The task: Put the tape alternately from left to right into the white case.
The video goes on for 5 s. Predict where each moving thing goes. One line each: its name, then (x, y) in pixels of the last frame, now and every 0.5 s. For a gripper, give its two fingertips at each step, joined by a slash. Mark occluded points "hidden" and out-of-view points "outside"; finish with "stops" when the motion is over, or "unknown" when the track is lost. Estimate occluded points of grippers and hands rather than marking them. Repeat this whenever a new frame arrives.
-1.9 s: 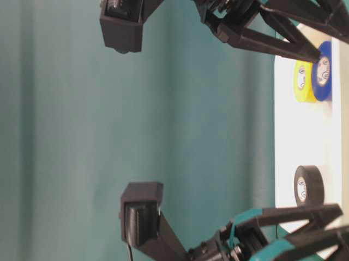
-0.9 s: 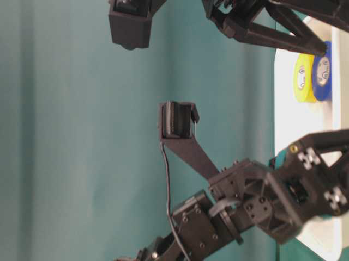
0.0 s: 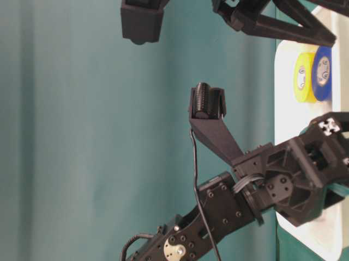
white tape roll: hidden hidden hidden hidden hidden hidden (320, 177) (317, 181) (313, 188) (319, 191) (332, 189)
left gripper: (348, 117)/(348, 123) (348, 117)/(348, 122) (348, 115)/(348, 119) (348, 116)/(348, 120) (348, 118)/(348, 123) (339, 136)/(340, 142) (317, 165)/(318, 170) (306, 182)/(306, 187) (304, 191)/(304, 195) (308, 193)/(308, 196) (309, 189)/(310, 192)

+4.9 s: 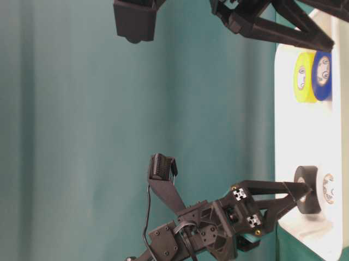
left gripper: (310, 187)/(311, 190) (304, 197)/(305, 201) (324, 229)/(328, 234) (328, 233)/(348, 243) (348, 250)/(348, 260) (348, 250)/(348, 260) (348, 246)/(348, 260) (348, 244)/(348, 260) stops
right gripper: (333, 47)/(348, 23) (333, 47)/(348, 23) (333, 47)/(348, 24) (331, 50)/(348, 27) (330, 50)/(348, 27) (335, 48)/(348, 24) (346, 20)/(348, 5) outside outside outside outside

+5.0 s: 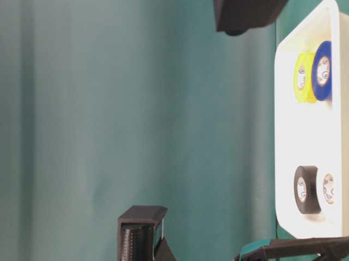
red tape roll: hidden hidden hidden hidden (269, 114) (271, 131) (282, 134) (295, 133) (307, 133) stops
right gripper: outside outside outside (328, 72)/(328, 69) (275, 109)/(276, 106) (266, 132)/(268, 128) (278, 134)/(280, 130) (288, 134)/(290, 130) (288, 136)/(291, 132) (285, 133)/(290, 129) (282, 130)/(288, 126)

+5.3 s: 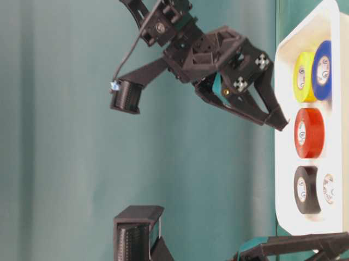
right gripper: (281, 128)/(287, 124) (281, 109)/(310, 103) (306, 87)/(342, 71) (306, 86)/(343, 70) (306, 86)/(343, 70) (307, 86)/(343, 70) stops

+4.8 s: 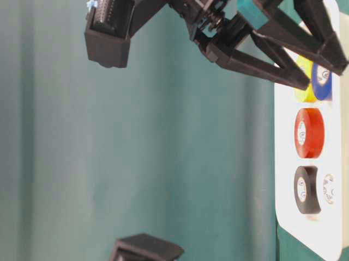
teal tape roll: hidden hidden (310, 225) (309, 193) (309, 161) (308, 129) (312, 129) (317, 130) stops
left gripper: outside outside (299, 222)/(300, 227) (301, 191)/(302, 196) (302, 160)/(303, 164) (304, 129)/(304, 133) (309, 128)/(309, 132) (310, 128)/(312, 130) (305, 139)/(307, 142) (315, 169)/(319, 177) (317, 207)/(345, 225)
right gripper: (309, 85)/(345, 69) (309, 85)/(346, 69) (310, 85)/(347, 68) (311, 84)/(348, 67) (312, 84)/(348, 67) (313, 84)/(348, 66) (314, 83)/(348, 65) (316, 81)/(348, 63) (316, 80)/(348, 63) (315, 77)/(348, 61) (315, 76)/(348, 60)

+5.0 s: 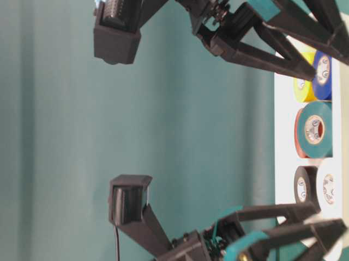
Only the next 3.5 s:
left gripper: (317, 208)/(346, 226) (328, 219)/(348, 242) (328, 220)/(348, 243) (310, 239)/(334, 254) (299, 251)/(324, 260) outside outside outside
right gripper: (315, 76)/(348, 60) (315, 75)/(348, 60) (316, 75)/(348, 60) (288, 64)/(320, 47) (270, 57)/(302, 39) outside outside outside

